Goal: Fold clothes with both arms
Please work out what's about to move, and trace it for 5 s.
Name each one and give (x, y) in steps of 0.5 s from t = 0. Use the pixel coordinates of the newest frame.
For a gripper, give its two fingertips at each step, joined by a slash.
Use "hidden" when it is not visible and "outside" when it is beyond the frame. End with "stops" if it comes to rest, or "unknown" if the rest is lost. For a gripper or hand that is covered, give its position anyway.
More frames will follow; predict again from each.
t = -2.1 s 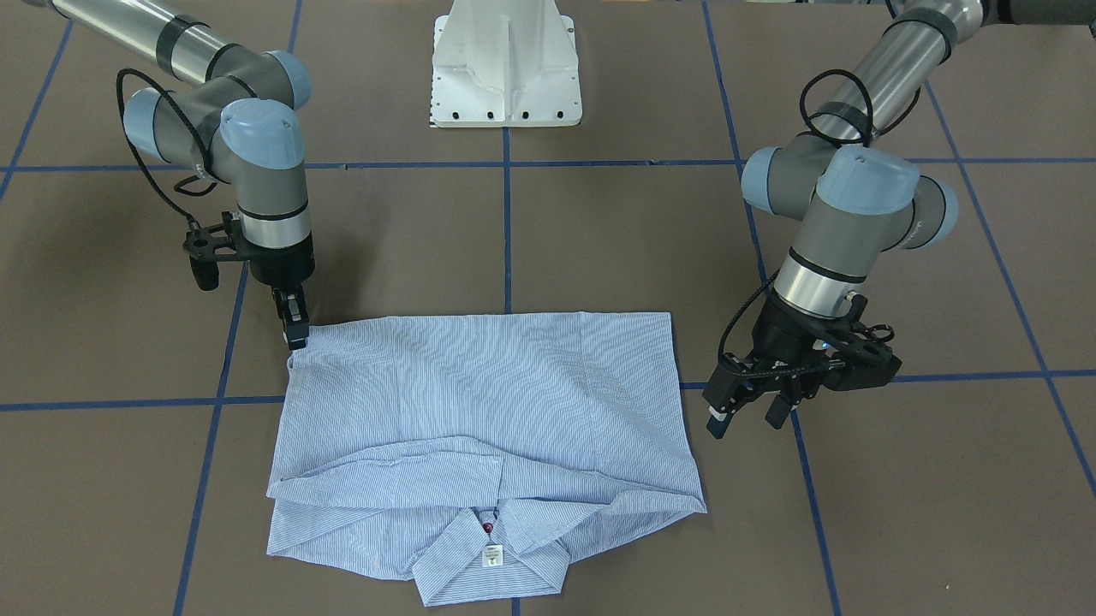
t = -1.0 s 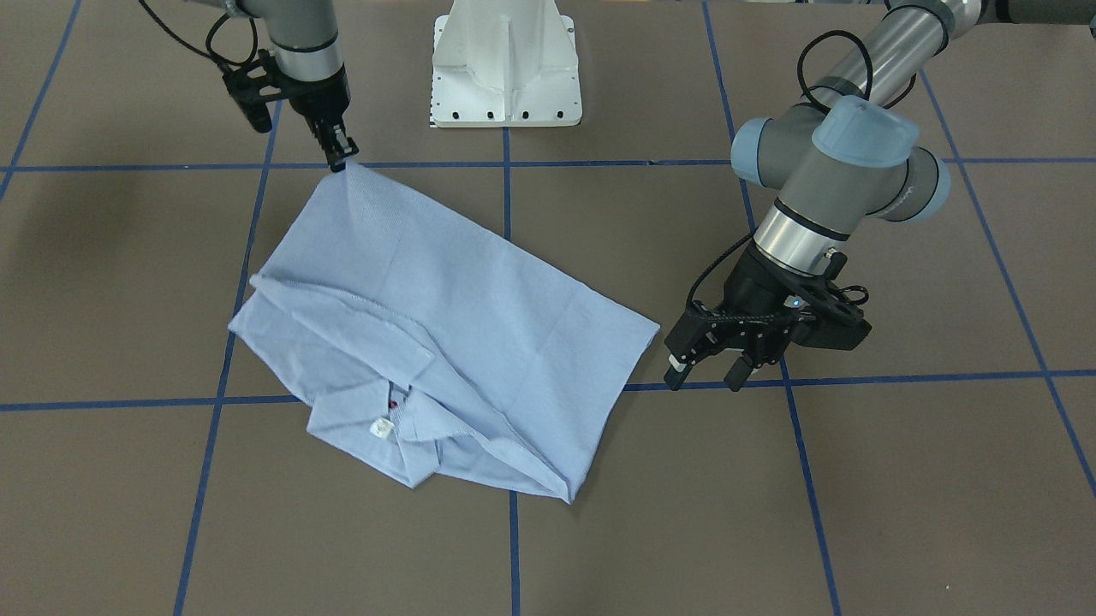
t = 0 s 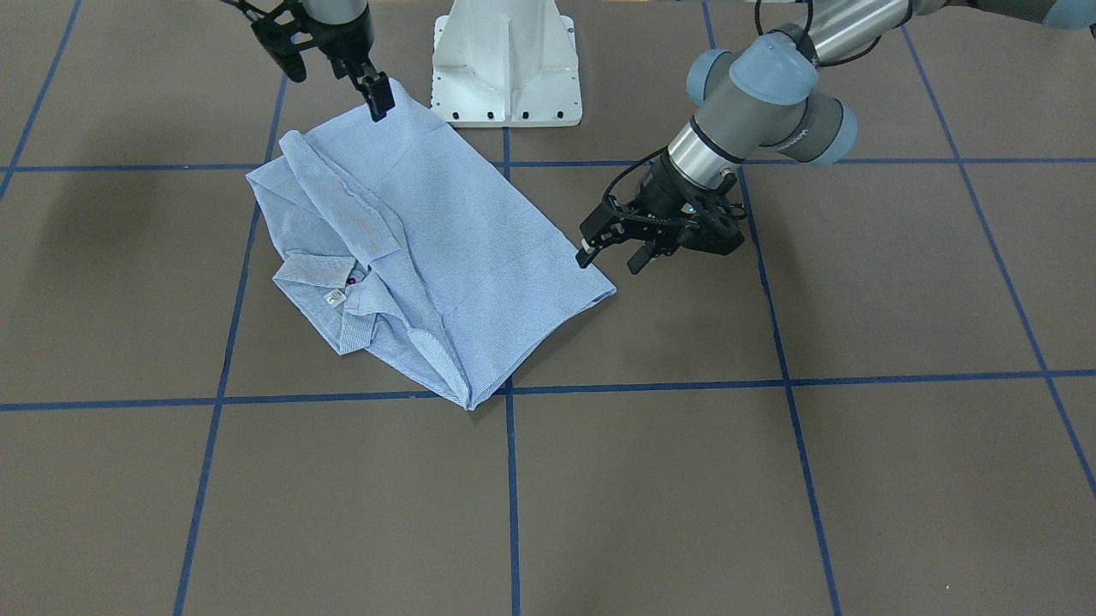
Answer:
light blue striped shirt: (421, 250) (421, 250) (421, 250) (442, 271) (470, 299) (498, 327) (514, 344) (523, 355) stops
robot's left gripper: (629, 273)/(582, 266) (622, 269)/(578, 269) (621, 287)/(585, 290) (613, 292)/(592, 294) (617, 306)/(616, 306) (672, 392)/(671, 392) (684, 520)/(680, 521) (720, 443)/(666, 440) (764, 356)/(703, 343) (807, 334)/(744, 317) (817, 332)/(755, 315)
robot's right gripper: (379, 117)/(345, 77) (321, 200)/(280, 162) (303, 235)/(260, 197) (301, 246)/(258, 208) (298, 248)/(256, 209) (297, 248)/(255, 209) (301, 247)/(259, 208) (342, 241)/(296, 207) (419, 206)/(365, 185) (453, 187)/(393, 183) (479, 186)/(424, 191)

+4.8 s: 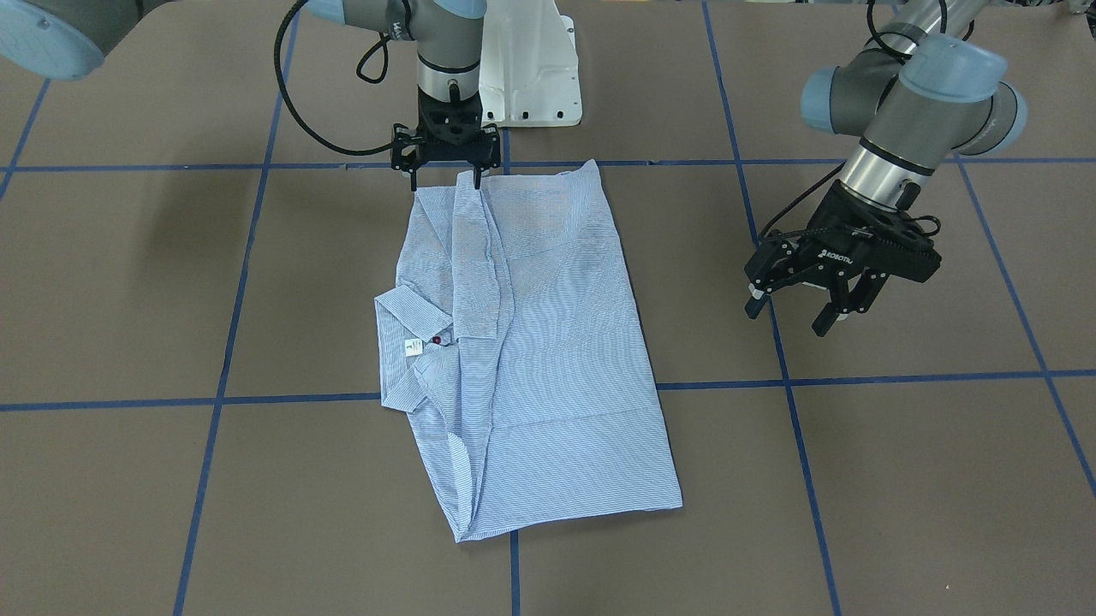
robot's right gripper: (473, 187)/(416, 189) (488, 187)/(435, 194) (485, 200)/(434, 207) (447, 214)/(395, 222) (392, 199)/(336, 203) (399, 202)/(340, 203) (456, 253)/(397, 255) (437, 282)/(379, 285) (373, 241)/(312, 245) (398, 250)/(335, 253) (424, 328)/(360, 331)

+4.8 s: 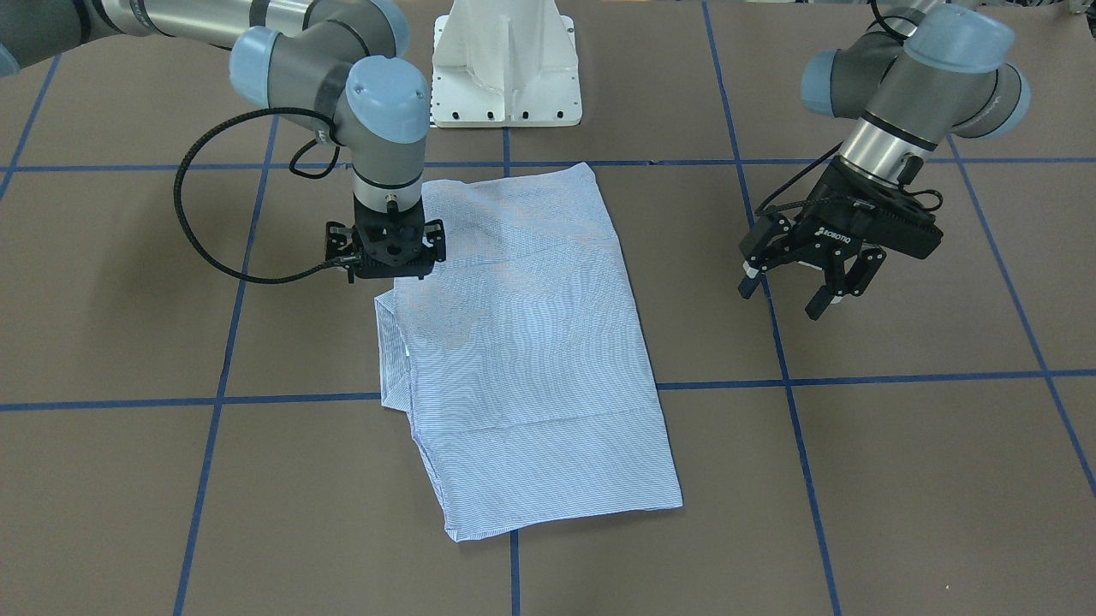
robot's left gripper: (808, 316)/(745, 296) (808, 316)/(745, 296) (804, 311)/(741, 290) (780, 273)/(720, 246) (759, 249)/(702, 216) (755, 242)/(698, 206) (754, 237)/(697, 200) (755, 235)/(697, 198) stops
robot's right gripper: (424, 294)/(361, 297) (392, 373)/(327, 375) (355, 370)/(286, 372) (352, 296)/(284, 287) (397, 246)/(345, 219) (419, 226)/(385, 192) (420, 231)/(391, 199) (425, 226)/(397, 196) (425, 221)/(399, 195) (425, 220)/(401, 195) (417, 212)/(413, 208)

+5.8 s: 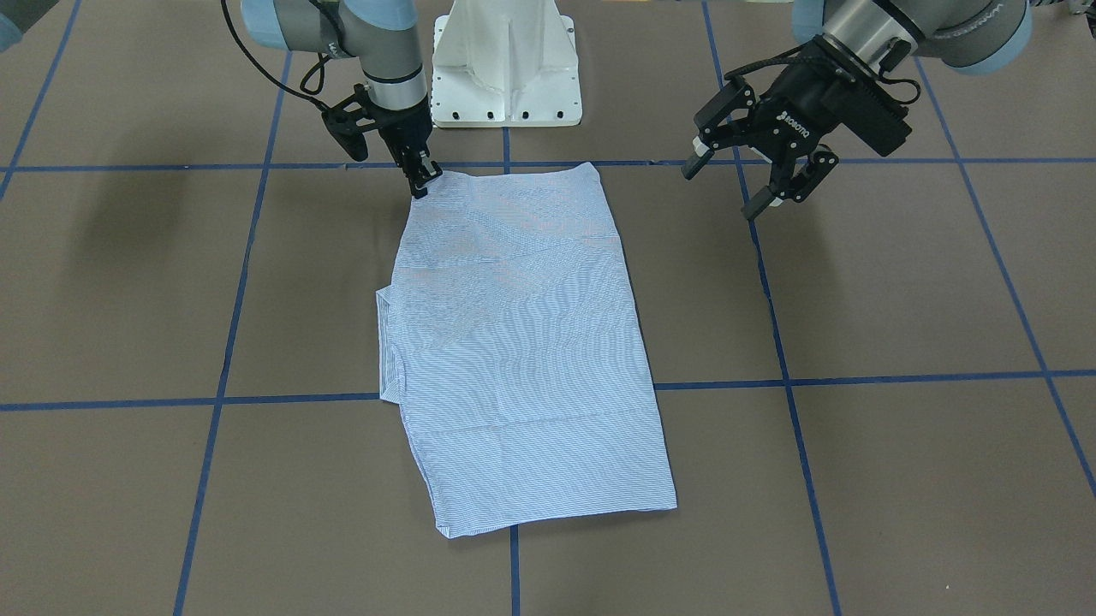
light blue striped shirt: (522, 354) (514, 338) (508, 328) (504, 319) stops
robot's left gripper: (743, 216)/(687, 178) (676, 171)/(628, 138) (618, 147)/(578, 136) (616, 153)/(581, 151) (612, 151)/(579, 152) (606, 149)/(576, 150) (604, 151)/(577, 152) (594, 155)/(581, 156) (590, 156)/(585, 156) (574, 134)/(574, 134) (566, 167)/(566, 167)
robot's right gripper: (420, 197)/(419, 196) (421, 175)/(421, 175) (422, 159)/(422, 159) (423, 156)/(423, 155) (421, 157)/(420, 157) (419, 157)/(418, 157) (419, 157)/(418, 157) (419, 157)/(418, 157) (419, 157)/(418, 157) (412, 150)/(412, 150) (395, 164)/(395, 164)

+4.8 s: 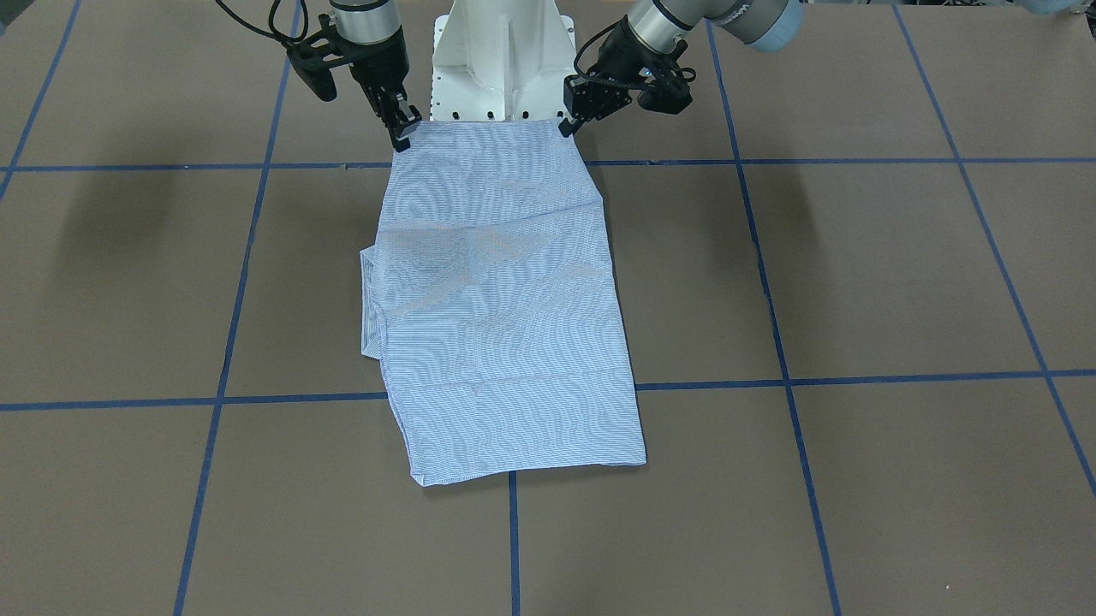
light blue striped shirt: (500, 308) (500, 334) (504, 356) (508, 377) (506, 388) stops
robot's left gripper: (562, 144)/(562, 144) (587, 210)/(587, 210) (609, 286)/(609, 286) (616, 330)/(616, 330) (625, 389)/(624, 389) (673, 441)/(650, 448) (692, 433)/(662, 439) (731, 397)/(694, 390) (878, 390)/(815, 365) (1049, 388)/(975, 358) outside/(1063, 339)
robot's right gripper: (401, 152)/(401, 152) (384, 198)/(384, 198) (373, 278)/(372, 278) (395, 354)/(395, 353) (393, 409)/(393, 408) (395, 472)/(373, 444) (395, 486)/(353, 434) (291, 484)/(239, 444) (119, 463)/(55, 437) outside outside

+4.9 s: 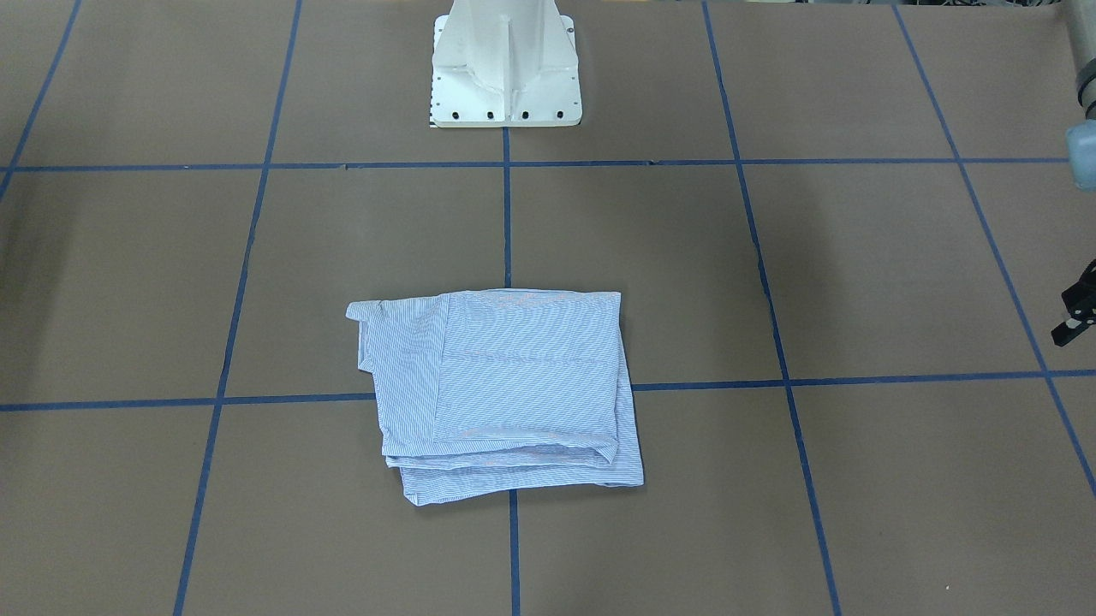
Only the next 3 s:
robot's left gripper: outside/(1057, 341) outside outside outside outside stops

